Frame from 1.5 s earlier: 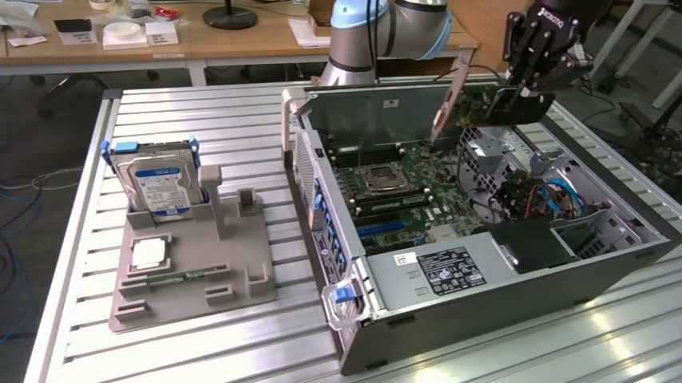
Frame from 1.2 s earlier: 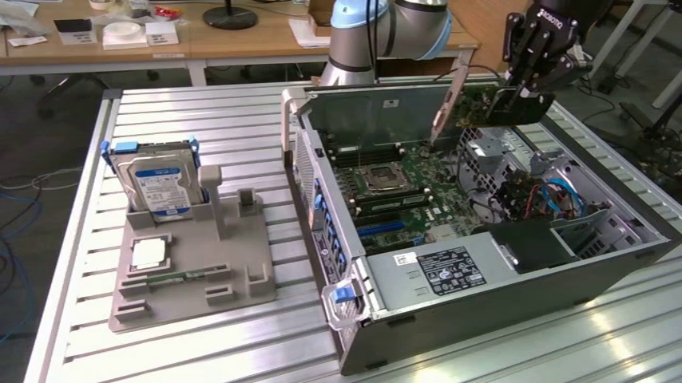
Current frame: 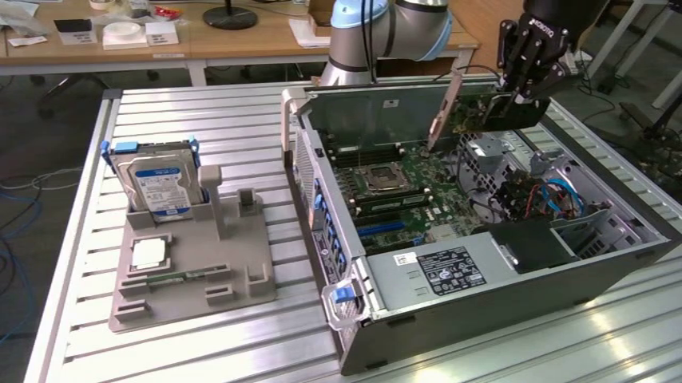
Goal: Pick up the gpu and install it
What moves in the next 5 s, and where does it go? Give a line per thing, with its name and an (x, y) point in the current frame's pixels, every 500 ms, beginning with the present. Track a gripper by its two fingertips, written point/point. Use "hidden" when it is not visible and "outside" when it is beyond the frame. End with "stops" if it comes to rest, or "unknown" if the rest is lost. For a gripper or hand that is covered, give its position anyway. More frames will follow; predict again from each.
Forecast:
graphics card: (488, 110) (486, 110) (484, 111) (482, 111) (479, 112) (474, 113) (469, 114) (464, 115) (459, 116) (455, 117) (452, 118)
gripper: (501, 106)/(508, 113) (501, 106)/(508, 113) (501, 106)/(507, 114) (496, 107)/(502, 114) (490, 107)/(496, 115) (485, 108)/(491, 116) (479, 109)/(485, 117) (474, 111)/(481, 118) (471, 111)/(477, 119) (467, 112)/(473, 120) (463, 113)/(469, 121)

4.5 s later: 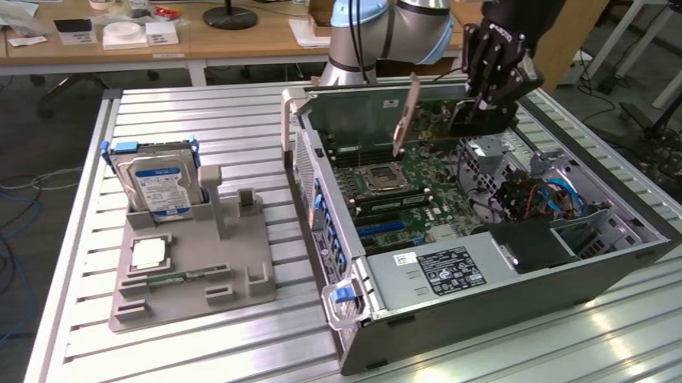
graphics card: (455, 117) (452, 118) (449, 120) (448, 122) (447, 124) (445, 127) (444, 128) (443, 130) (442, 131) (441, 133) (440, 138)
gripper: (467, 112)/(473, 120) (463, 113)/(469, 121) (461, 113)/(467, 121) (461, 115)/(467, 123) (458, 118)/(464, 127) (456, 122)/(462, 131) (454, 124)/(460, 133) (453, 123)/(459, 132) (453, 124)/(459, 132) (452, 128)/(457, 137) (451, 133)/(456, 142)

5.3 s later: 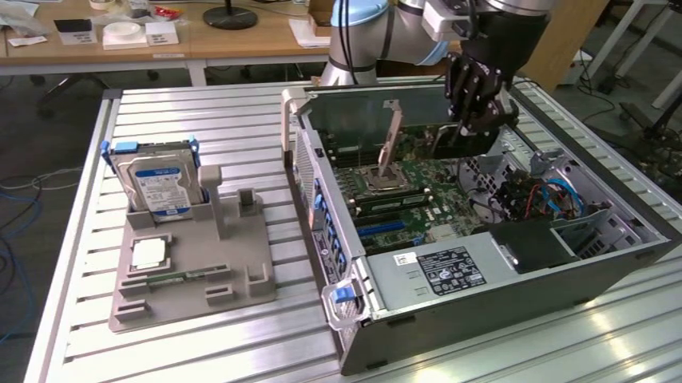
graphics card: (439, 140) (437, 144) (435, 148) (434, 149) (433, 151) (432, 154) (431, 157) (430, 160) (429, 163) (428, 166) (427, 169)
gripper: (451, 136)/(456, 145) (451, 141)/(456, 149) (449, 144)/(455, 152) (449, 144)/(454, 153) (446, 147)/(451, 155) (444, 151)/(449, 160) (442, 156)/(447, 165) (442, 158)/(446, 167) (441, 160)/(445, 169) (440, 162)/(445, 171) (440, 166)/(444, 175)

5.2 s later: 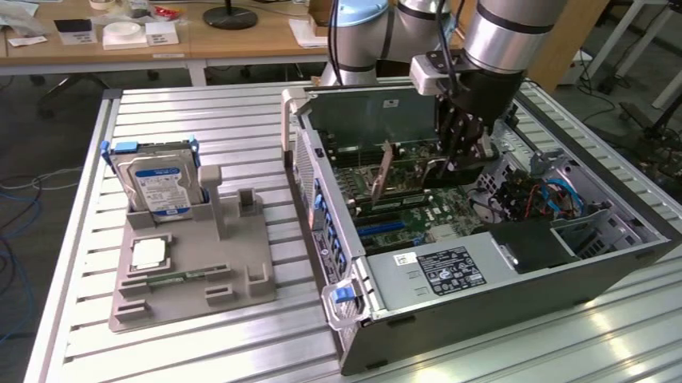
graphics card: (426, 170) (424, 175) (422, 178) (421, 180) (421, 181) (420, 181) (419, 182) (418, 182) (414, 184) (411, 187) (409, 190)
gripper: (439, 168)/(444, 177) (438, 172)/(442, 181) (435, 176)/(440, 184) (433, 178)/(438, 187) (433, 178)/(438, 187) (433, 178)/(438, 187) (433, 178)/(438, 187) (430, 179)/(434, 187) (426, 180)/(430, 188) (424, 183)/(428, 192) (422, 187)/(426, 196)

